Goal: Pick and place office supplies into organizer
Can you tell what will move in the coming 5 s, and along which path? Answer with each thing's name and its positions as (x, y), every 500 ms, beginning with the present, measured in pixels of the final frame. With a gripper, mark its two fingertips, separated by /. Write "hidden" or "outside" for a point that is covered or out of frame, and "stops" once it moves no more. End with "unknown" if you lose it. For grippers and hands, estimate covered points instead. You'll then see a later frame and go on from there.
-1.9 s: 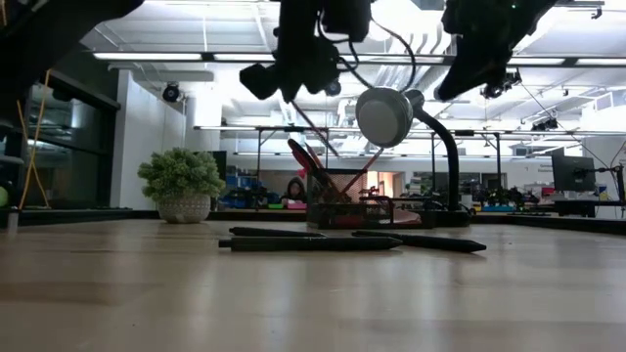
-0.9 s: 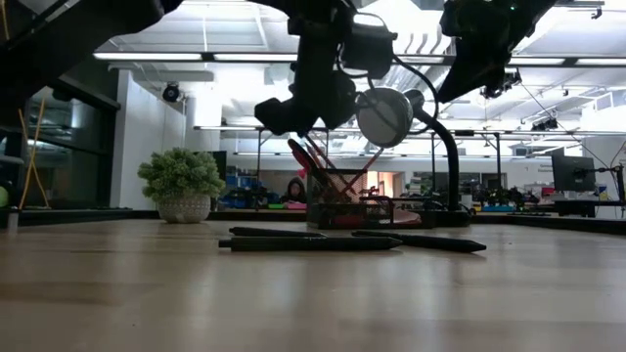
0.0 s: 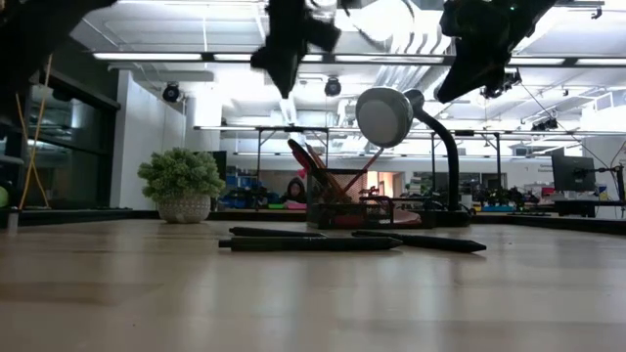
robot's left gripper: (288, 92)/(284, 99) (293, 53)/(291, 53) (260, 117)/(260, 117) (256, 147)/(256, 147) (228, 183)/(227, 184) (233, 176)/(233, 176) (230, 173)/(229, 172) (271, 152)/(271, 151) (276, 197)/(276, 195) (263, 196)/(263, 193) (264, 193)/(264, 191)
robot's right gripper: (438, 99)/(439, 102) (437, 92)/(437, 96) (435, 90)/(437, 95) (412, 105)/(414, 112) (378, 126)/(382, 133) (355, 120)/(359, 128) (387, 127)/(391, 135) (463, 128)/(463, 132) (475, 116)/(473, 119) (461, 109)/(459, 112) (454, 104)/(453, 108)

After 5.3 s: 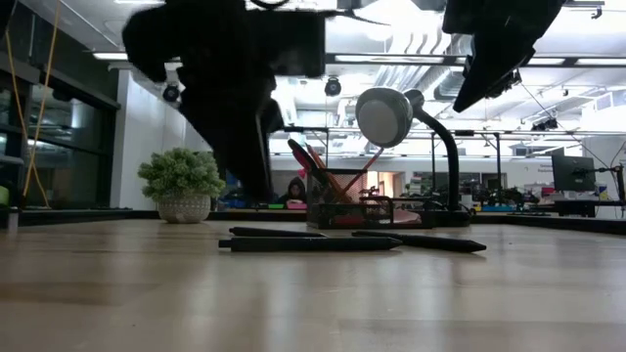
black pen: (310, 243) (310, 243) (310, 243) (310, 243) (310, 243) (310, 243) (311, 242) (303, 222) (319, 243) stops
black pen: (420, 241) (420, 241) (420, 241) (420, 241) (420, 241) (420, 241) (420, 241) (420, 241) (432, 240) stops
robot's left gripper: (271, 199)/(267, 198) (267, 206)/(261, 206) (262, 224)/(258, 226) (264, 227)/(261, 230) (256, 238)/(253, 241) (272, 238)/(271, 240) (269, 257)/(268, 259) (259, 240)/(258, 241) (293, 165)/(293, 165) (294, 148)/(294, 148) (258, 165)/(258, 165)

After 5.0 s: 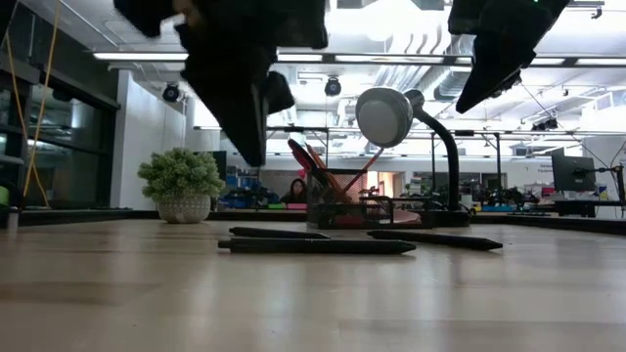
robot's left gripper: (258, 165)/(258, 165) (249, 205)/(249, 205) (255, 208)/(254, 208) (254, 209)/(248, 209) (263, 206)/(258, 208) (272, 205)/(268, 203) (248, 248)/(244, 249) (241, 242)/(240, 242) (266, 210)/(265, 210) (270, 211)/(267, 213) (267, 224)/(264, 225)
robot's right gripper: (459, 110)/(459, 112) (457, 108)/(456, 110) (460, 103)/(457, 106) (445, 51)/(438, 55) (458, 71)/(448, 76) (433, 68)/(423, 73) (432, 68)/(423, 73) (428, 71)/(419, 76) (426, 70)/(418, 75) (422, 67)/(414, 72) (419, 64)/(411, 69)

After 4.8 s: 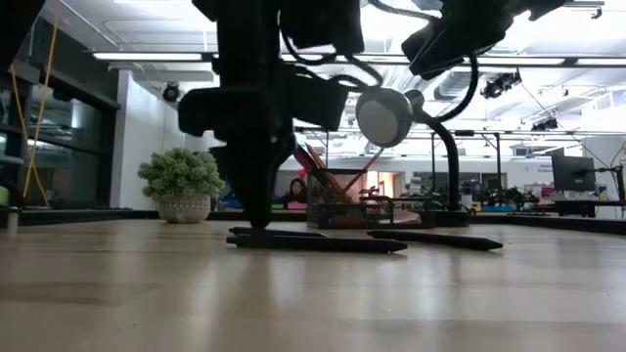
black pen: (316, 243) (316, 243) (314, 243) (312, 244) (309, 244) (310, 245) (308, 240) (301, 225) (293, 211) (289, 161) (301, 120)
robot's left gripper: (264, 225)/(261, 227) (266, 230)/(264, 232) (264, 234)/(262, 235) (259, 235)/(256, 236) (255, 236)/(252, 236) (262, 244)/(259, 245) (258, 254)/(254, 254) (253, 252)/(253, 252) (241, 228)/(240, 228) (247, 166)/(247, 166) (271, 132)/(271, 132)
robot's right gripper: (419, 64)/(411, 69) (419, 64)/(411, 69) (419, 64)/(411, 69) (419, 64)/(411, 69) (419, 64)/(411, 69) (419, 63)/(411, 69) (417, 62)/(410, 67) (414, 66)/(407, 71) (411, 61)/(405, 65) (431, 25)/(427, 30) (440, 13)/(435, 19)

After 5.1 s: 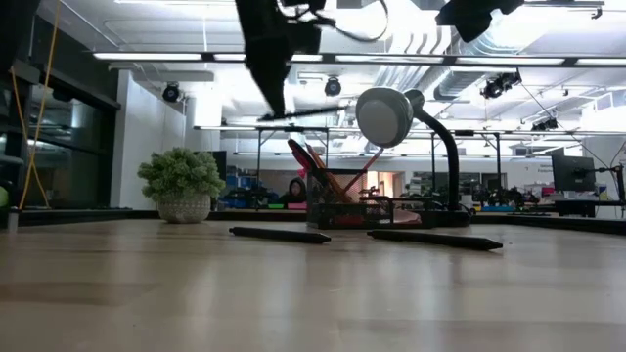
black pen: (304, 113) (316, 80) (356, 88) (354, 98) (349, 125) (346, 144) (343, 156) (343, 160) (341, 176) stops
robot's left gripper: (280, 119)/(280, 119) (296, 88)/(296, 88) (347, 99)/(347, 99) (351, 115)/(351, 115) (348, 138)/(348, 138) (347, 147)/(347, 147) (346, 154)/(346, 154) (344, 154)/(349, 153) (345, 153)/(348, 153) (349, 147)/(351, 147) (343, 142)/(345, 141)
robot's right gripper: (440, 13)/(435, 19) (440, 14)/(435, 20) (445, 27)/(441, 33) (450, 34)/(446, 39) stops

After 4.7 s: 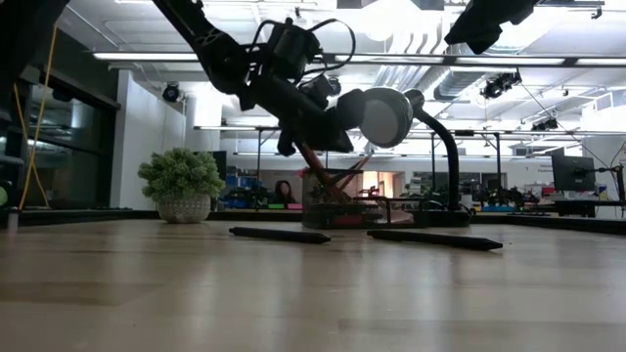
robot's left gripper: (351, 148)/(353, 147) (343, 136)/(345, 135) (346, 132)/(348, 131) (348, 96)/(350, 95) (339, 56)/(340, 55) (257, 114)/(257, 114) (243, 169)/(243, 169) (253, 168)/(253, 168) (261, 185)/(261, 185) (253, 220)/(253, 220) (249, 223)/(249, 223)
robot's right gripper: (450, 34)/(445, 40) (450, 34)/(446, 40) (450, 34)/(446, 40) (450, 34)/(446, 40) (445, 29)/(441, 35) (427, 56)/(421, 61) (415, 65)/(413, 72) (406, 66)/(406, 72) stops

